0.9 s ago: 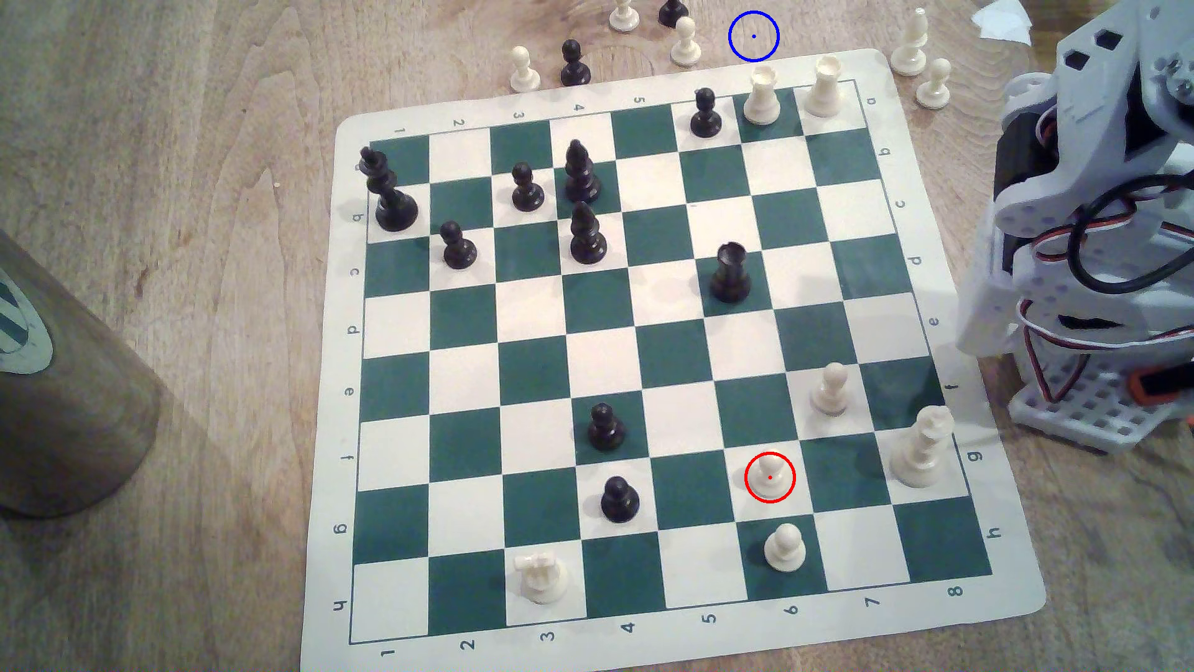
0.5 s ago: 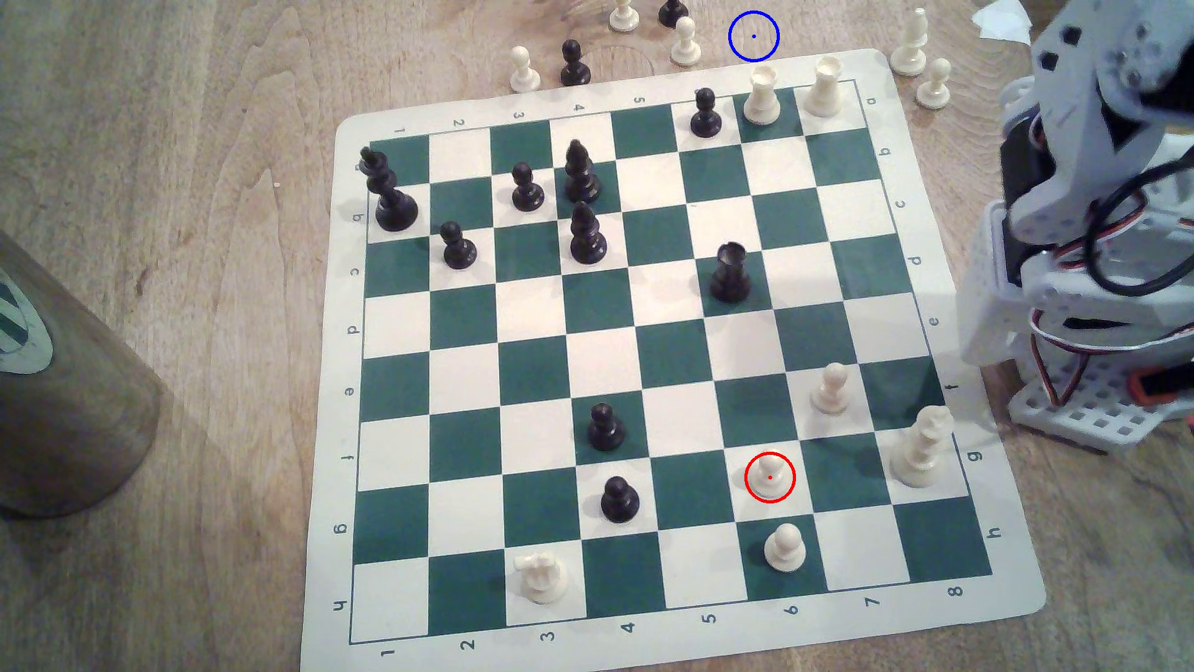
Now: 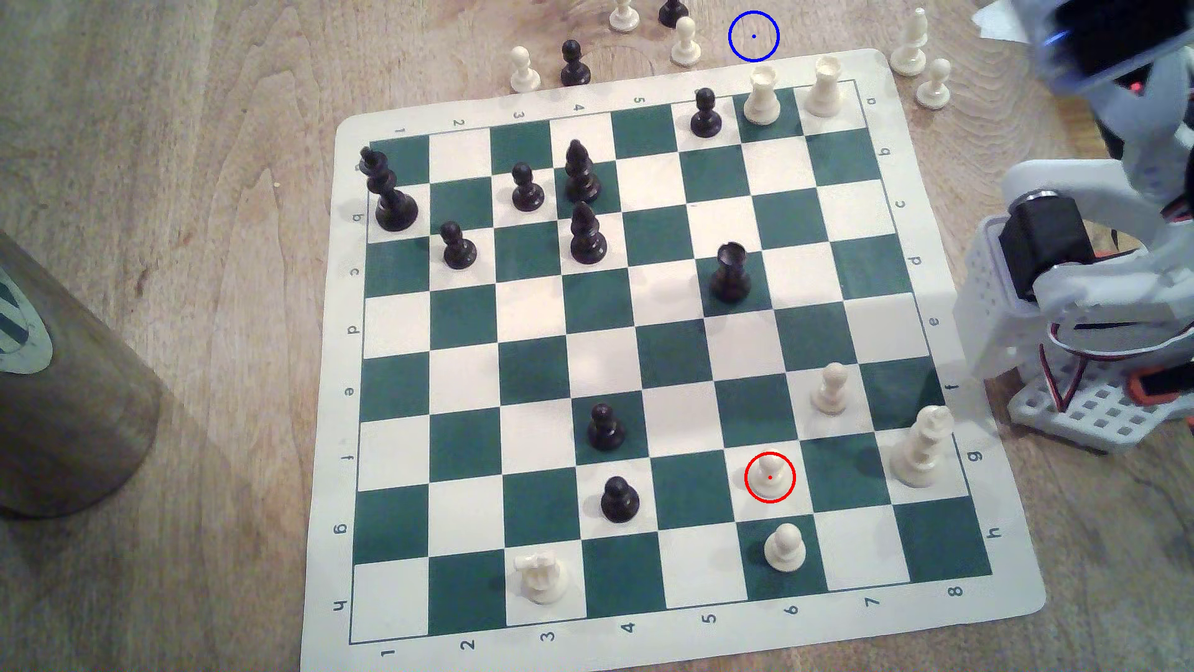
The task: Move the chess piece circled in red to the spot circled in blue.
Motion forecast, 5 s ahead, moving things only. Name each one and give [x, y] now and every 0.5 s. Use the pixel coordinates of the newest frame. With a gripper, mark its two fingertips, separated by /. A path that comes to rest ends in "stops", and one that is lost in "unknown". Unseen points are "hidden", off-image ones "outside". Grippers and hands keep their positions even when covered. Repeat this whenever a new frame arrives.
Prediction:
white pawn: [769, 476] [769, 476] [769, 476] [769, 476] [769, 476] [769, 476] [769, 476] [769, 473] [750, 377] [720, 220] hidden
gripper: outside [761, 100]/[761, 100] [849, 337]/[849, 335] [795, 421]/[785, 383] [796, 459]/[787, 424] [786, 491]/[777, 454] [770, 494]/[763, 457] [772, 492]/[769, 479] [759, 479]/[757, 472] [701, 248]/[703, 242] [727, 2]/outside

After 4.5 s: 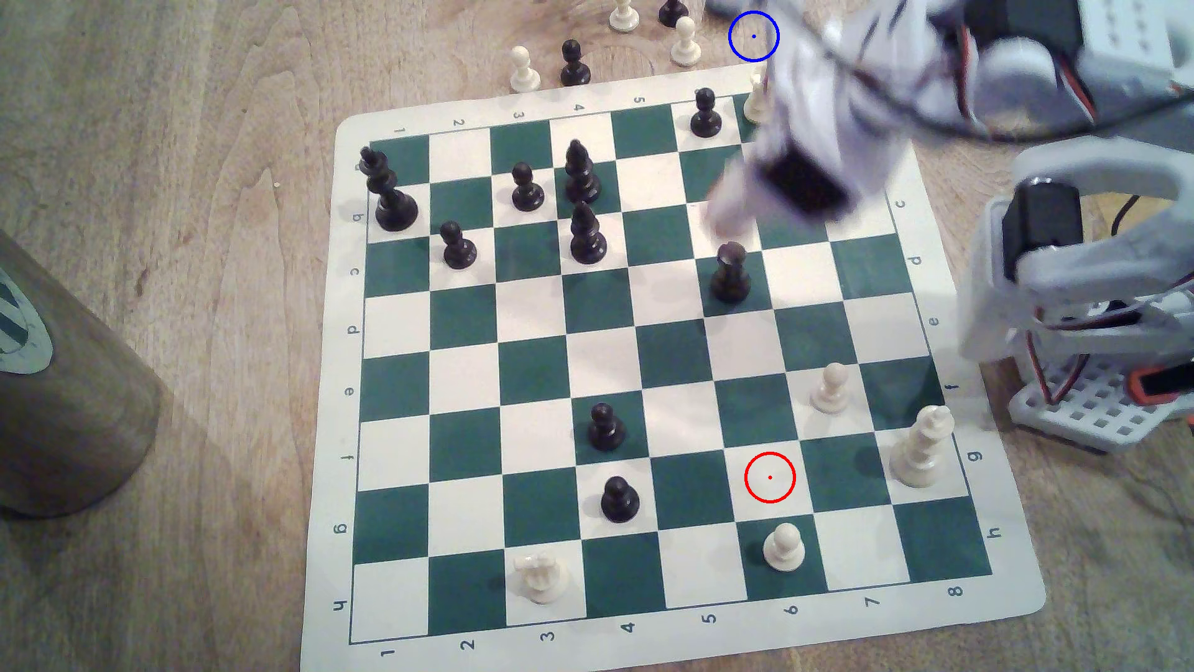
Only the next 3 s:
white pawn: [720, 220] hidden hidden hidden [754, 35] stops
gripper: [701, 248]/[703, 242] [727, 2]/outside outside [720, 12]/[725, 9] [716, 25]/[720, 22] [719, 23]/[723, 20] [718, 31]/[739, 17]

